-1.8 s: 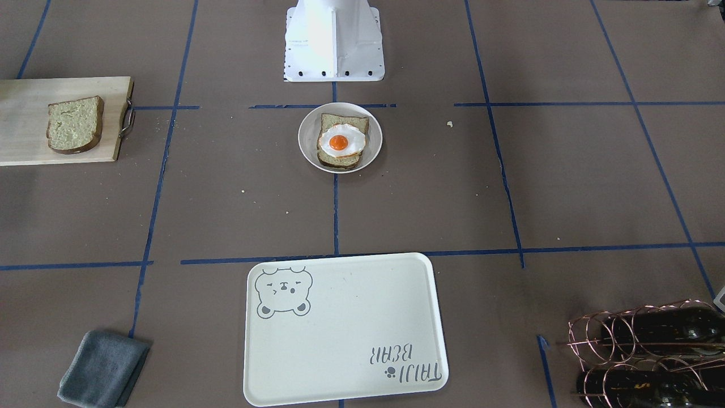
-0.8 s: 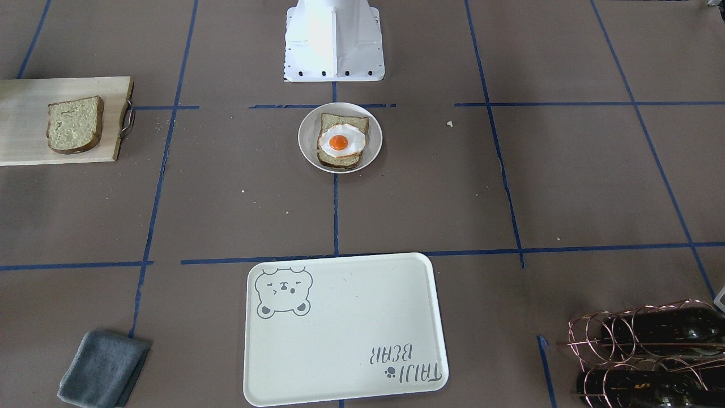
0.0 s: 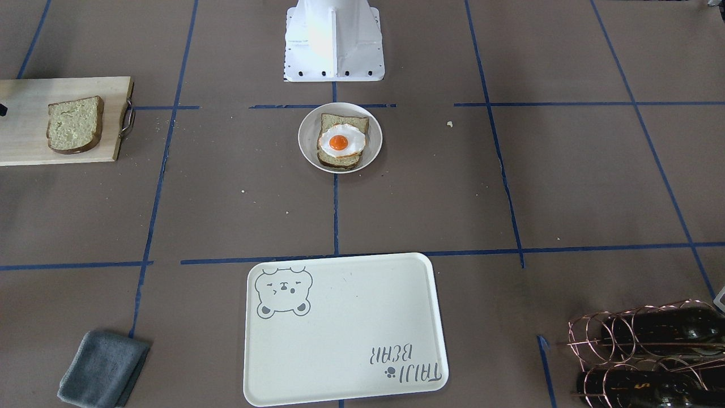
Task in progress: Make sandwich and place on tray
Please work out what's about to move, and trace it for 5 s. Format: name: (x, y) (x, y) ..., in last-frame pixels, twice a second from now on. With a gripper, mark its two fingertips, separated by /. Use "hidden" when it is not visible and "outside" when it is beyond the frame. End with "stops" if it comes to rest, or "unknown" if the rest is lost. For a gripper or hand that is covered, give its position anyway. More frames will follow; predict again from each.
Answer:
plain bread slice: (75, 124) (75, 124) (75, 124) (75, 124) (75, 124) (76, 123) (77, 121) (80, 120) (115, 135) (149, 149) (197, 156)
robot's right gripper: (6, 115)/outside (39, 122)/(9, 132) (58, 118)/(33, 128) (64, 119)/(43, 127) (64, 119)/(46, 125) (58, 122)/(54, 123) (60, 119)/(56, 120) (57, 112)/(55, 113) (70, 120)/(68, 121) (113, 140)/(111, 142) (195, 156)/(194, 157)

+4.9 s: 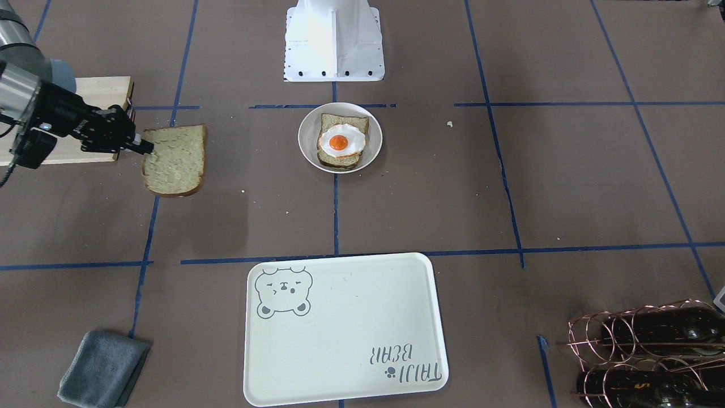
plain bread slice: (174, 160) (255, 145) (331, 130) (343, 126) (342, 131) stops
robot's left gripper: outside outside outside outside outside outside outside outside (672, 148)/(627, 120) (504, 143)/(466, 122) (419, 151)/(385, 141)
robot's right gripper: (167, 153)/(165, 154) (260, 149)/(258, 150) (312, 118)/(310, 119) (325, 115)/(323, 115) (324, 120)/(322, 121) (318, 125)/(292, 132) (262, 153)/(221, 160) (112, 176)/(61, 190) outside outside outside

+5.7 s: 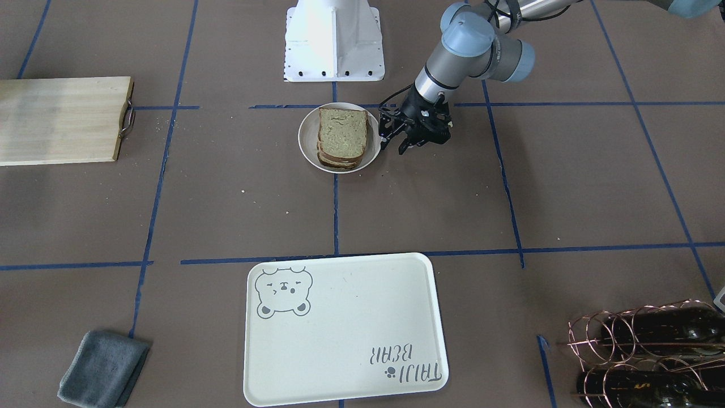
plain bread slice: (342, 134) (342, 134) (342, 135) (341, 139) (341, 150) (346, 212) (346, 258) (343, 286) (340, 314) (339, 323) (339, 323)
round white plate: (340, 137) (340, 137) (340, 138) (339, 142) (339, 152) (346, 216) (349, 263) (346, 290) (343, 316) (342, 325) (342, 325)
bread slice with fried egg: (342, 141) (342, 141) (342, 142) (341, 145) (342, 156) (349, 219) (351, 266) (348, 292) (344, 318) (343, 326) (343, 326)
robot's left gripper: (394, 153)/(377, 149) (386, 148)/(375, 145) (379, 145)/(373, 143) (372, 141)/(371, 141) (383, 153)/(382, 153) (401, 202)/(400, 202) (399, 277)/(397, 277) (396, 319)/(395, 319) (392, 320)/(388, 320) (407, 320)/(374, 318) (464, 279)/(418, 272)

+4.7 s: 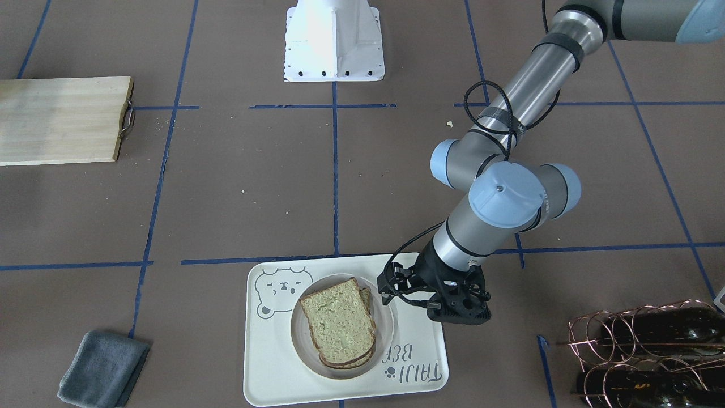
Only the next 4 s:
robot's left gripper: (427, 310)/(383, 306) (507, 246)/(460, 235) (689, 190)/(631, 177) outside outside stops

